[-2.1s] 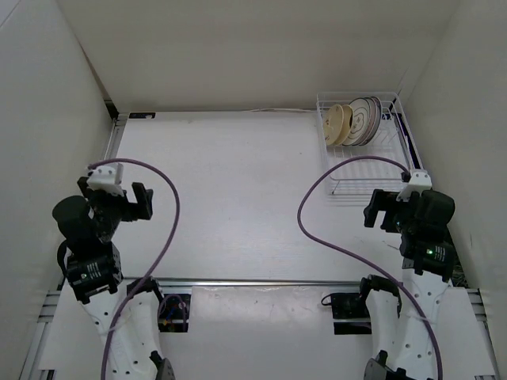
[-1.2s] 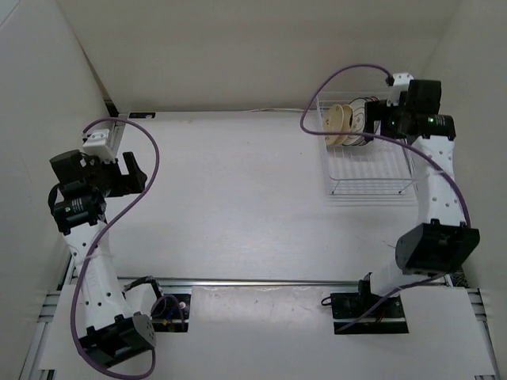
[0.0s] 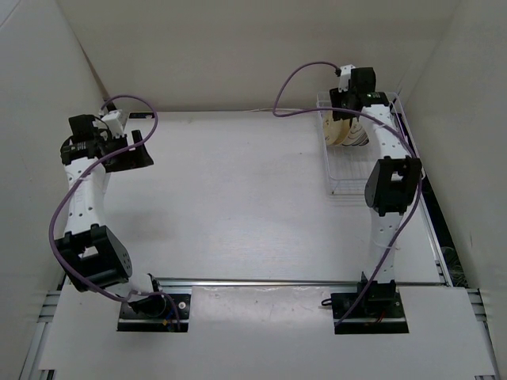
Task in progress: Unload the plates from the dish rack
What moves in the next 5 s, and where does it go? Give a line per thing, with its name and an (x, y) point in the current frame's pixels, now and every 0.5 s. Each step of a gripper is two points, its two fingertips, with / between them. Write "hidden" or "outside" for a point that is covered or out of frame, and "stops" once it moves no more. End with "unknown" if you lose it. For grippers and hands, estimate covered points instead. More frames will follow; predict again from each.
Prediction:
small cream plate with floral marks: (333, 124) (333, 124) (334, 117) (320, 114) (266, 163) (239, 187) (217, 190) (209, 190) (203, 184) (195, 170) (181, 139)
robot's left gripper: (128, 165)/(152, 161) (130, 166)/(153, 161) (130, 165)/(153, 161) (134, 168)/(157, 166) (159, 176)/(176, 174) (172, 187)/(185, 182) (183, 192)/(194, 187) (196, 196)/(198, 195) (188, 190)/(189, 189) (181, 171)/(182, 171) (171, 146)/(171, 145)
robot's right gripper: (335, 116)/(346, 114) (337, 118)/(340, 117) (347, 112)/(347, 112) (347, 86)/(347, 86) (273, 159)/(273, 159) (253, 174)/(253, 174) (226, 176)/(226, 176) (220, 176)/(220, 176) (238, 181)/(251, 175) (324, 181)/(347, 175) (359, 207)/(387, 200)

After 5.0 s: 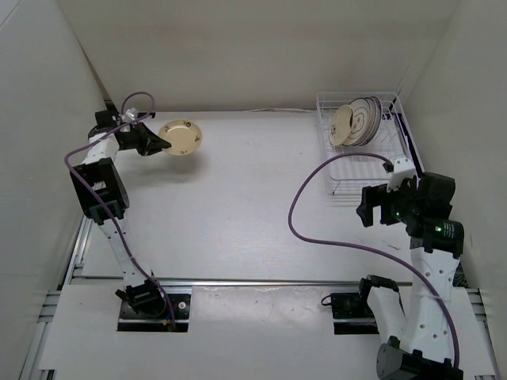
small cream plate with floral marks: (180, 137) (164, 147) (164, 154) stops
small cream plate with black patch: (341, 125) (341, 125) (341, 125) (341, 125) (341, 125) (341, 125) (341, 125) (341, 125) (341, 125) (345, 121) (357, 106)
robot's left gripper: (169, 146)/(170, 145) (157, 161)/(157, 160) (154, 165)/(156, 162) (137, 171)/(149, 160) (121, 150)/(139, 138) (149, 179)/(169, 177) (153, 187)/(172, 185) (156, 189)/(175, 187) stops
robot's right gripper: (358, 209)/(387, 202) (353, 216)/(379, 211) (350, 212)/(376, 208) (351, 208)/(378, 206) (376, 151)/(406, 154) (359, 103)/(374, 102) (342, 117)/(355, 115) (345, 121)/(357, 119) (349, 120)/(361, 119) (352, 121)/(353, 121) (371, 105)/(371, 105)

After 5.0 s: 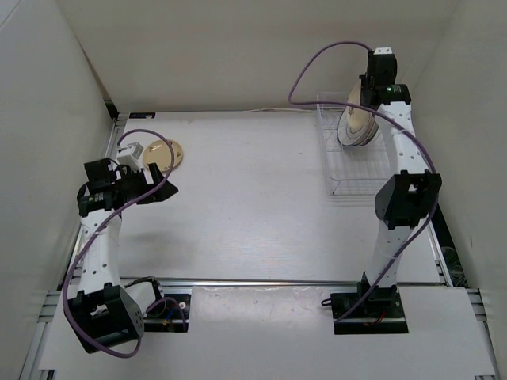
small cream plate with black patch: (358, 105) (310, 142) (261, 180) (238, 187) (219, 193) (211, 193) (194, 177) (168, 144) (161, 149) (162, 154) (163, 154)
robot's left gripper: (158, 190)/(177, 188) (173, 191)/(187, 189) (193, 198)/(199, 191) (200, 196)/(205, 187) (201, 194)/(204, 190) (199, 196)/(200, 195) (178, 181)/(178, 181) (153, 146)/(153, 145) (151, 156)/(151, 155) (143, 163)/(151, 153) (134, 158)/(146, 147)
robot's right gripper: (372, 103)/(373, 103) (324, 139)/(324, 139) (277, 170)/(277, 170) (246, 179)/(246, 179) (228, 183)/(228, 183) (225, 189)/(236, 183) (284, 196)/(306, 185) (334, 217)/(358, 206) (345, 216)/(370, 207) (340, 216)/(363, 208) (343, 214)/(368, 208)

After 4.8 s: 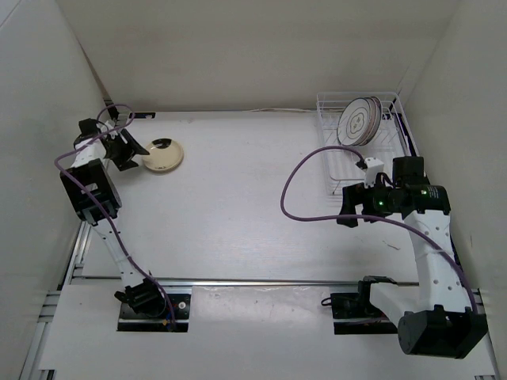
white plate with dark rings: (354, 121) (354, 121) (354, 121) (354, 121) (354, 121) (352, 120) (349, 108) (288, 138) (246, 213) (231, 201) (224, 191)
robot's left gripper: (138, 164)/(149, 153) (147, 139)/(166, 135) (175, 177)/(193, 181) (179, 182)/(196, 186) (180, 184)/(196, 187) (179, 184)/(196, 187) (179, 185)/(196, 187) (185, 184)/(200, 187) (195, 189)/(205, 189) (197, 193)/(205, 192) (200, 194)/(200, 193)
robot's right gripper: (338, 220)/(361, 213) (368, 177)/(398, 176) (372, 115)/(396, 114) (365, 117)/(373, 115) (363, 117)/(371, 116) (362, 115)/(362, 115) (365, 96)/(365, 95) (302, 135)/(302, 135) (257, 199)/(257, 199) (241, 185)/(241, 185) (234, 182)/(234, 182)

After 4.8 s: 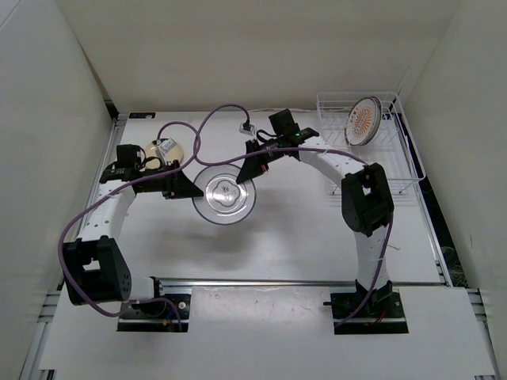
white plate with dark rings: (224, 194) (223, 185) (238, 163) (248, 148) (246, 154) stops
robot's left gripper: (200, 194)/(203, 193) (201, 187)/(201, 187) (202, 139)/(202, 139) (233, 154)/(233, 154) (226, 157)/(236, 148) (209, 157)/(228, 152) (194, 132)/(217, 131) (205, 148)/(225, 154) (208, 154)/(227, 159) stops
robot's right gripper: (236, 182)/(236, 182) (247, 170)/(255, 172) (320, 170)/(335, 167) (335, 197)/(350, 197) (335, 202)/(349, 204) (363, 179)/(390, 180) (384, 133)/(414, 134) (377, 122)/(388, 121) (374, 120)/(382, 119) (375, 119)/(377, 119) (375, 110)/(375, 110)

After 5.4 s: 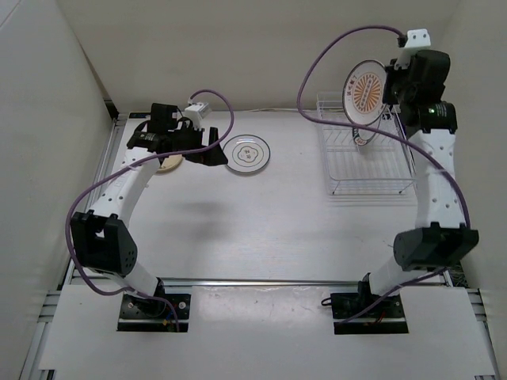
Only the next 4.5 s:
white plate with orange sunburst: (365, 93) (299, 176) (274, 186) (263, 178) (256, 173) (253, 157) (243, 137) (244, 149) stops
robot's left gripper: (209, 155)/(227, 160) (226, 166)/(238, 166) (233, 174)/(239, 171) (237, 177)/(242, 175) (240, 178)/(240, 177) (242, 158)/(242, 158) (228, 143)/(228, 142) (228, 156)/(233, 149) (224, 153)/(234, 143) (219, 154)/(236, 149)
robot's right gripper: (388, 86)/(388, 86) (310, 175)/(310, 175) (287, 176)/(287, 176) (279, 162)/(279, 162) (272, 160)/(280, 163) (291, 172)/(302, 171) (323, 193)/(333, 194) (323, 191)/(333, 193) (322, 198)/(332, 198) (322, 197)/(332, 197)

